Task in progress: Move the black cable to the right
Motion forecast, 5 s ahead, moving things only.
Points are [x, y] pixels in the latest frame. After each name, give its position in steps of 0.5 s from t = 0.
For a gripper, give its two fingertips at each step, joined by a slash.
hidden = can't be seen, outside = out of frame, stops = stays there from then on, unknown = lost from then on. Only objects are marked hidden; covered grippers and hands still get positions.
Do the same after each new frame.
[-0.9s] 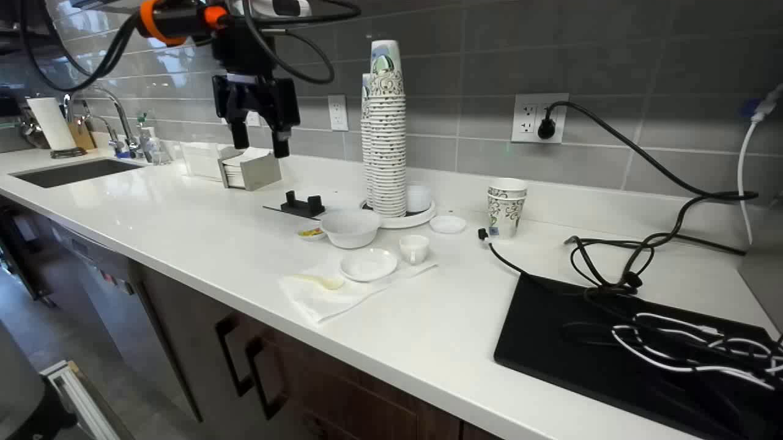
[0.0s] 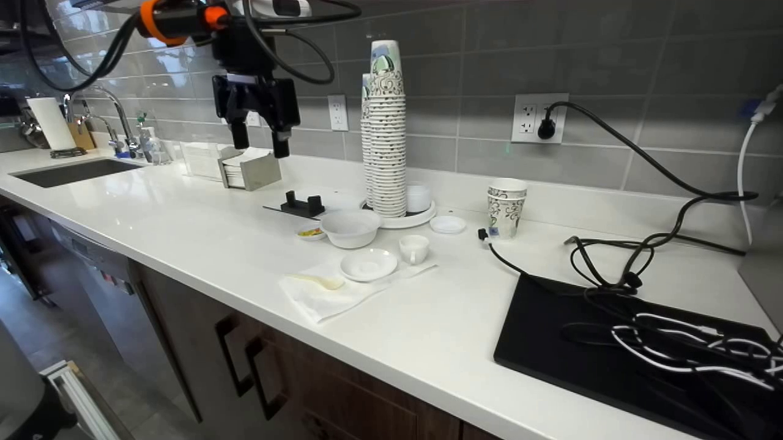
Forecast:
black cable: [551, 285] [551, 285] [551, 285] [551, 285] [551, 285] [551, 285] [551, 285] [551, 285] [552, 285] [555, 284] [569, 277]
gripper: [283, 156]/[247, 149] [283, 156]/[247, 149] [307, 149]/[270, 144] [401, 154]/[352, 156] [471, 192]/[422, 195] [481, 196]/[433, 200] [499, 215]/[454, 222] [515, 242]/[480, 249] [507, 254]/[495, 256] [497, 258]/[495, 257] [509, 241]/[506, 241]

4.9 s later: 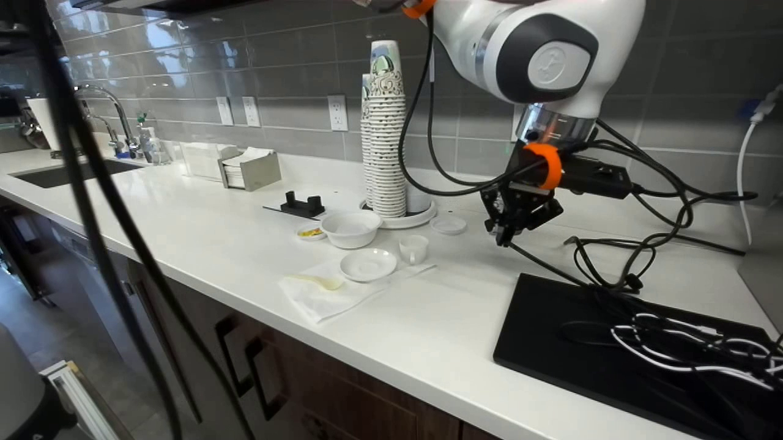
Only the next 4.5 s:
black cable: [563, 276] [586, 279] [604, 281] [627, 305] [649, 316] [667, 323] stops
gripper: [504, 245]/[501, 244] [541, 242]/[538, 241] [576, 235]/[572, 234] [626, 262]/[623, 260] [677, 301]/[674, 298] [711, 338]/[704, 327] [732, 280]/[701, 250] [669, 206]/[619, 179] [561, 194]/[516, 173] [488, 196]/[442, 179]

